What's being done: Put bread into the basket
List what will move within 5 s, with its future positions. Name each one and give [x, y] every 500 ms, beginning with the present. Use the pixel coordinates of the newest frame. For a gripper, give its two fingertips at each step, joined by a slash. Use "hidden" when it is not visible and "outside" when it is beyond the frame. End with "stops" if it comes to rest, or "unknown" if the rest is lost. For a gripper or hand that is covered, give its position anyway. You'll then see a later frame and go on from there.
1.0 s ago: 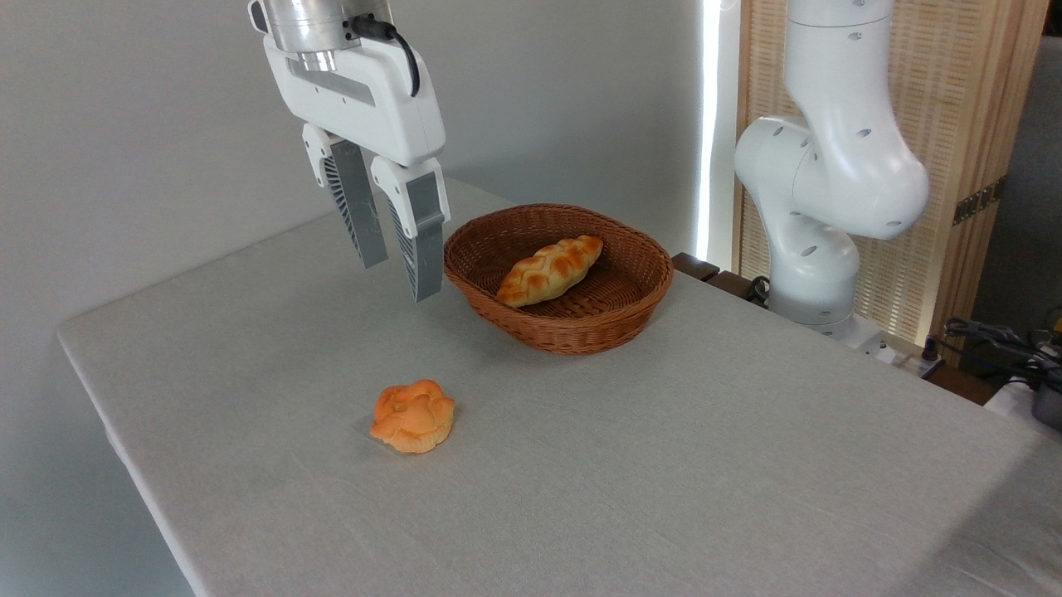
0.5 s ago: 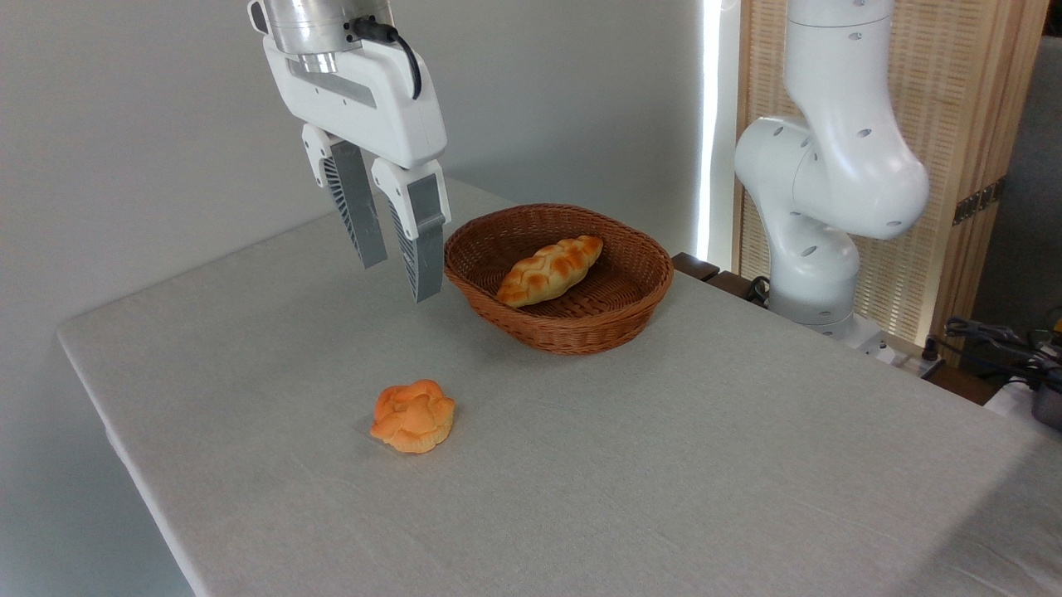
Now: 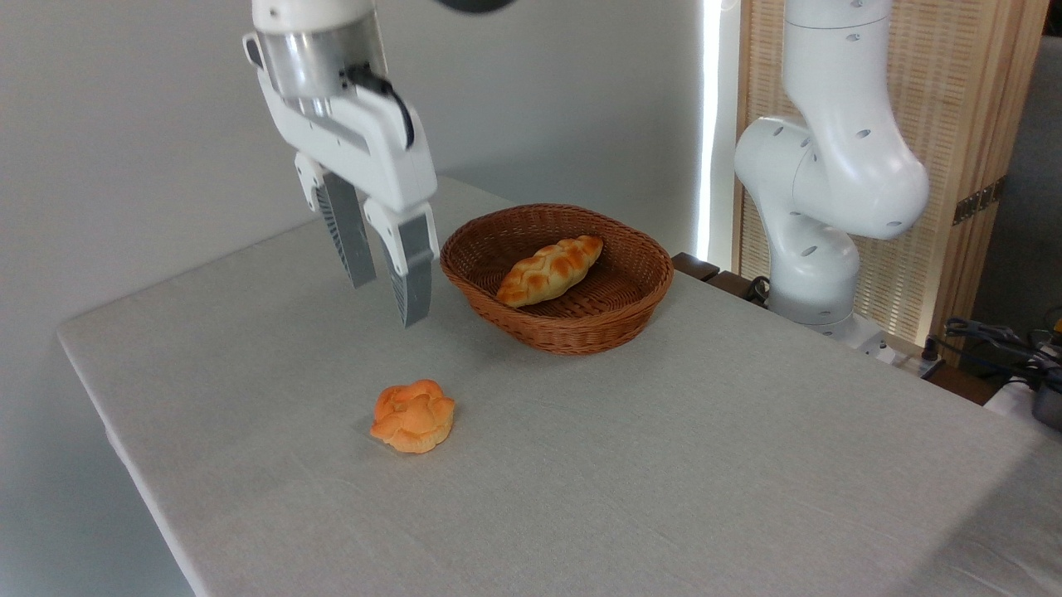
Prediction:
round orange bun: [413, 416] [413, 416] [413, 416] [408, 416] [421, 376] [478, 300] [574, 264] [573, 290] stops
robot gripper: [363, 284]/[415, 322] [385, 353]/[430, 395] [395, 386]/[436, 426] [393, 396]/[430, 431] [411, 359]/[432, 377] [468, 282]/[489, 300] [564, 250]/[584, 265] [559, 270]/[587, 289] [493, 234]/[526, 264] [387, 250]/[431, 289] [361, 265]/[404, 305]

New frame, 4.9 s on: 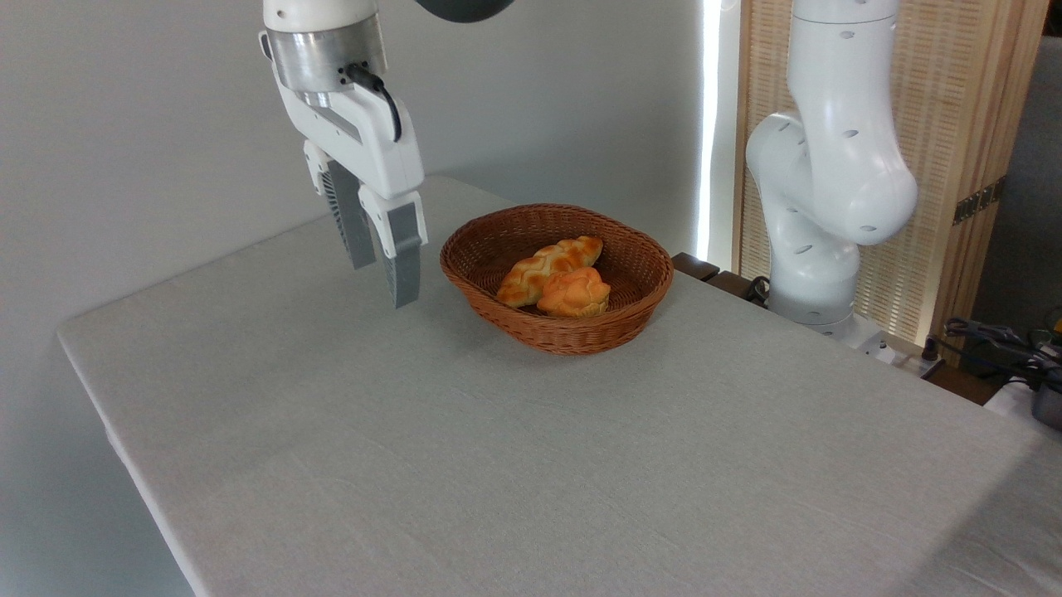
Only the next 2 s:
robot gripper: [362, 265]/[405, 305] [357, 264]/[400, 303] [373, 270]/[428, 308] [378, 274]/[432, 311] [382, 279]/[436, 314]

